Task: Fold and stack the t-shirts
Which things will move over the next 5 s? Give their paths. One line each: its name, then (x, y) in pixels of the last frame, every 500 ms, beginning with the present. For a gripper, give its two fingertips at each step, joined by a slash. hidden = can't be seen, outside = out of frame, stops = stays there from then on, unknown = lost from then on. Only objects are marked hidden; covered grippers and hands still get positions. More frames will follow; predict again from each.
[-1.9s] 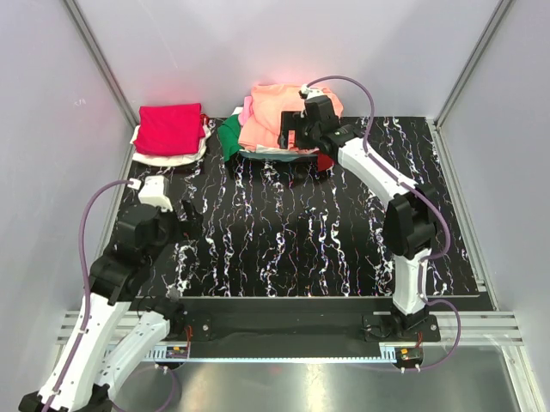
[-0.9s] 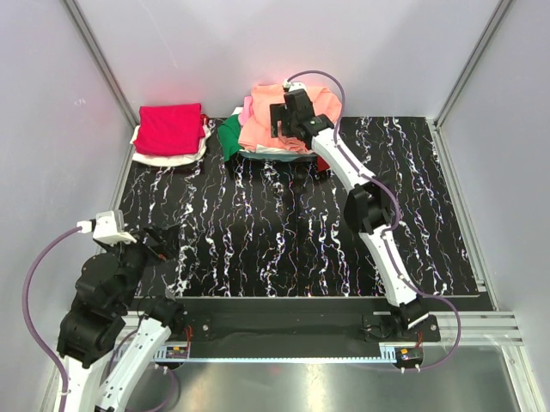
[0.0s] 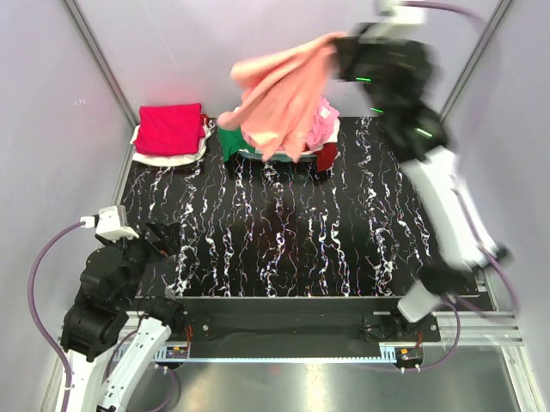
salmon orange t-shirt: (281, 94) (371, 252) (355, 283) (355, 283) (354, 283) (353, 282) (316, 273) (298, 273) stops
robot's left gripper: (146, 228)/(178, 221) (178, 226)/(208, 221) (226, 235)/(253, 239) (306, 301)/(328, 323) (335, 324)/(350, 343) (337, 336)/(337, 336) (278, 255)/(279, 255) (228, 277)/(251, 277) (207, 280)/(222, 275) (202, 285)/(217, 279) (203, 285)/(218, 279)
robot's right gripper: (336, 41)/(336, 41) (352, 205)/(379, 215) (361, 203)/(390, 213) (360, 214)/(389, 226) (360, 214)/(389, 225) (359, 214)/(388, 226) (339, 213)/(365, 223) (271, 243)/(298, 239) (241, 281)/(261, 270) (255, 279)/(260, 276) (251, 275)/(259, 271)

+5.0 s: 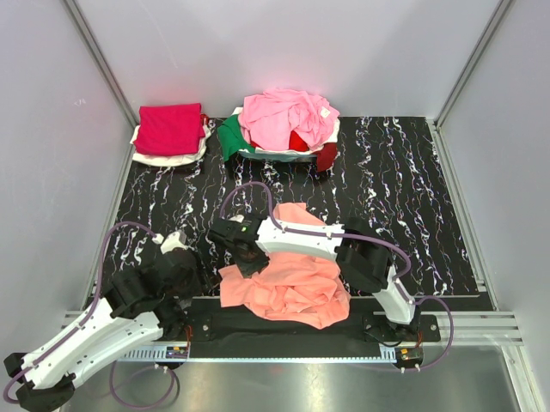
salmon orange t-shirt: (296, 275) (296, 275) (296, 276) (309, 267) (311, 259) (303, 246) (289, 234) (279, 229) stops
robot's left gripper: (203, 285)/(218, 279) (203, 286)/(218, 279) (206, 284)/(221, 280) (233, 285)/(253, 284) (242, 294)/(263, 295) (249, 277)/(249, 277) (186, 218)/(216, 210) (204, 257)/(226, 250) (193, 267)/(208, 257) (197, 256)/(207, 250) (201, 252)/(201, 252)
robot's right gripper: (251, 275)/(259, 271) (253, 276)/(258, 274) (273, 258)/(273, 258) (371, 204)/(371, 204) (380, 218)/(380, 218) (395, 205)/(395, 205) (402, 207)/(402, 207) (395, 211)/(395, 211) (384, 212)/(384, 212) stops

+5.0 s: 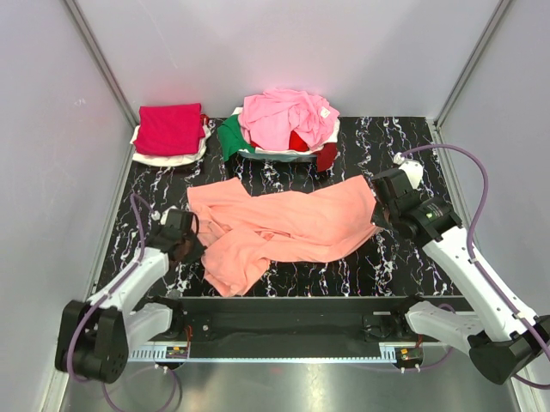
salmon orange t-shirt: (278, 230) (268, 215) (251, 213) (259, 221) (294, 248) (301, 253) (301, 252) (301, 252) (298, 252) stops
robot's left gripper: (201, 252)/(201, 252) (181, 194)/(181, 194) (89, 138)/(89, 138) (52, 144)/(52, 144) (181, 195)/(208, 185) (184, 220)/(207, 208) (206, 235)/(224, 224) (212, 249)/(227, 238) (219, 261)/(234, 249) (217, 303)/(230, 288) (208, 271)/(229, 257)
robot's right gripper: (381, 215)/(381, 215) (390, 184)/(390, 184) (453, 164)/(453, 164) (498, 158)/(498, 158) (374, 182)/(405, 187) (350, 194)/(380, 201) (304, 200)/(329, 204) (235, 197)/(247, 196) (237, 187)/(247, 190) (227, 174)/(237, 181) (233, 181)/(248, 191)

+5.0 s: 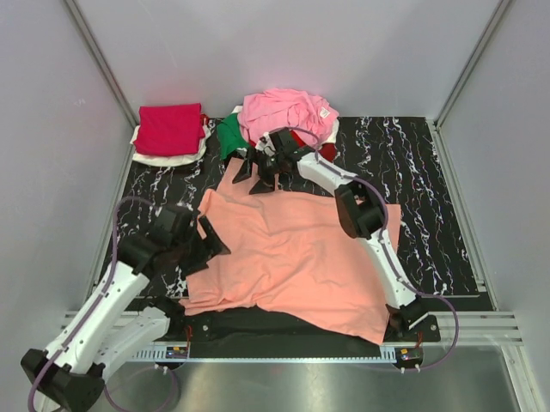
salmon orange t-shirt: (295, 253) (295, 253) (290, 246) (284, 229) (286, 225) (288, 225) (288, 215) stops
robot's left gripper: (208, 265)/(229, 251) (231, 209)/(253, 201) (240, 195)/(258, 187) (224, 174)/(238, 164) (212, 163)/(230, 153) (214, 221)/(235, 213) (220, 216)/(239, 208) (214, 207)/(234, 199) (204, 266)/(224, 257) (202, 293)/(220, 281) (216, 282)/(216, 282)
robot's right gripper: (234, 182)/(250, 192) (309, 193)/(334, 199) (332, 217)/(357, 223) (326, 176)/(348, 182) (330, 177)/(353, 184) (343, 211)/(368, 220) (339, 209)/(363, 217) (339, 201)/(363, 209) (348, 201)/(373, 212) (351, 216)/(376, 230) (372, 213)/(394, 233)

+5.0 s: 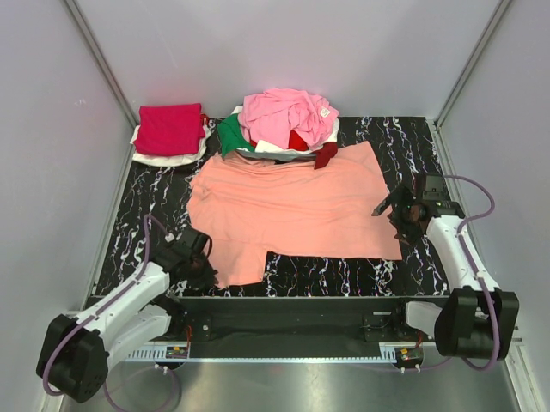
salmon orange t-shirt: (288, 212) (290, 209) (290, 209) (290, 219) (287, 224) (290, 216) (290, 211) stops
robot's left gripper: (216, 280)/(216, 280) (218, 246)/(218, 246) (214, 248)/(214, 248) (204, 261)/(204, 261) (196, 274)/(196, 274) (211, 221)/(211, 221) (216, 192)/(216, 192) (189, 188)/(207, 182) (201, 247)/(212, 240) (194, 254)/(205, 244) (192, 254)/(202, 244)
robot's right gripper: (375, 215)/(396, 235) (395, 247)/(404, 269) (400, 250)/(400, 250) (414, 230)/(414, 230) (401, 250)/(401, 250) (400, 235)/(400, 235) (396, 231)/(396, 231) (393, 195)/(406, 218) (252, 207)/(273, 203) (232, 240)/(248, 230) (244, 232)/(244, 232)

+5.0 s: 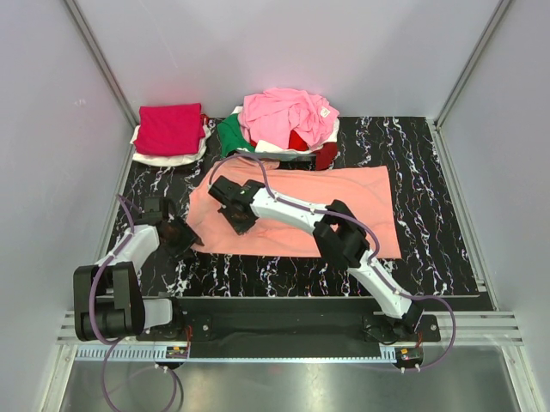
salmon orange t-shirt: (290, 211) (290, 211) (290, 211) (290, 211) (290, 211) (290, 211) (288, 215) (287, 232) (288, 237) stops
robot's left gripper: (192, 254)/(202, 244) (192, 254)/(200, 245) (185, 253)/(200, 237) (180, 253)/(194, 238) (182, 246)/(192, 235) (188, 239)/(188, 239) (183, 242)/(183, 242) (180, 264)/(183, 260) (168, 247)/(186, 229) (199, 159)/(211, 152) (222, 165)/(235, 162)
robot's right gripper: (244, 231)/(244, 231) (258, 206)/(259, 205) (267, 188)/(289, 180) (361, 226)/(380, 242) (383, 244)/(393, 260) (386, 248)/(386, 248) (396, 241)/(396, 241) (397, 255)/(400, 260) (400, 212)/(416, 239) (385, 181)/(401, 203) (384, 176)/(401, 196)

